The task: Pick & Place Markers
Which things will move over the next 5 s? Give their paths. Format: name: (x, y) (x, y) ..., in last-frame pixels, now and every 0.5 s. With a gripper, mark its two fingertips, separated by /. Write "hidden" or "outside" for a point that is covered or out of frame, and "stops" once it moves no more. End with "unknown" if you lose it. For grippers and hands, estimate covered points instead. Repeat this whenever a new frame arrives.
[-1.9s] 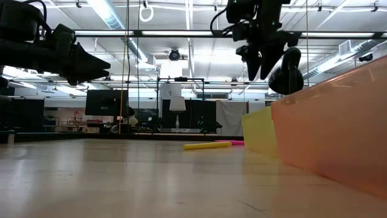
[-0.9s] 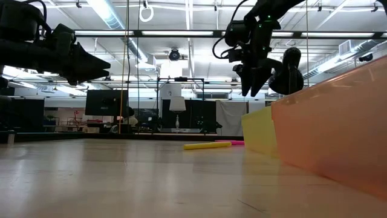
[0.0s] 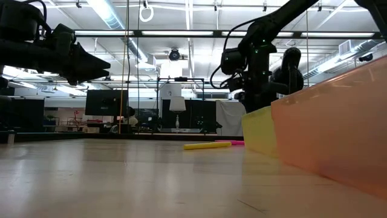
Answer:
pink marker: (235, 142) (235, 142) (235, 142) (234, 142) (234, 136) (246, 111) (259, 100) (268, 99) (274, 93) (282, 85) hidden
robot's right gripper: (261, 122)/(252, 122) (262, 135)/(253, 134) (256, 143)/(248, 142) (252, 144)/(249, 143) (252, 138)/(252, 138) (262, 110)/(262, 110) (277, 98)/(277, 98) (278, 96)/(278, 96) (278, 91)/(278, 91) (287, 82)/(287, 82) (284, 102)/(284, 102)

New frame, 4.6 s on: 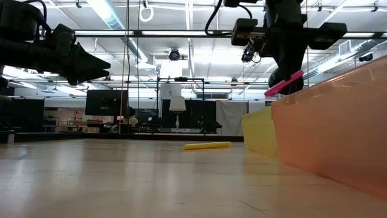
robot's right gripper: (290, 80)/(290, 80) (284, 108)/(284, 108) (288, 133)/(288, 133) (278, 137)/(285, 138) (272, 133)/(291, 134) (258, 97)/(270, 101) (244, 79)/(247, 86) (249, 84)/(241, 88) (245, 98)/(235, 98) (218, 109)/(209, 109) (215, 137)/(206, 137)

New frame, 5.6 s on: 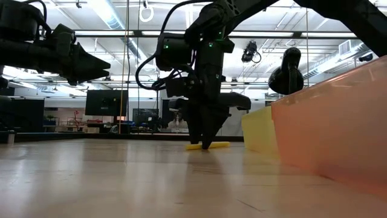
yellow marker: (208, 145) (209, 145) (204, 123) (200, 100) (220, 103) (273, 85) (288, 91) hidden hidden hidden hidden
robot's right gripper: (207, 146)/(198, 144) (201, 147)/(200, 146) (201, 130)/(200, 130) (198, 98)/(198, 98) (219, 102)/(219, 102) (277, 85)/(277, 85) (301, 90)/(301, 90) (295, 109)/(295, 109) (298, 129)/(298, 129) (299, 131)/(288, 129) (295, 127)/(277, 123)

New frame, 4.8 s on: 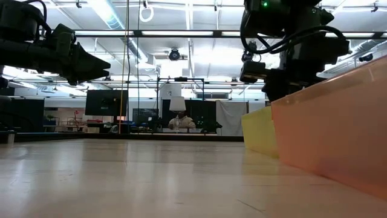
robot's right gripper: (299, 131)/(282, 128) (274, 98)/(259, 95) (210, 39)/(211, 43) (231, 38)/(233, 43) (267, 33)/(265, 39) (287, 47)/(283, 54) (298, 55)/(293, 61) (303, 54)/(298, 60) stops

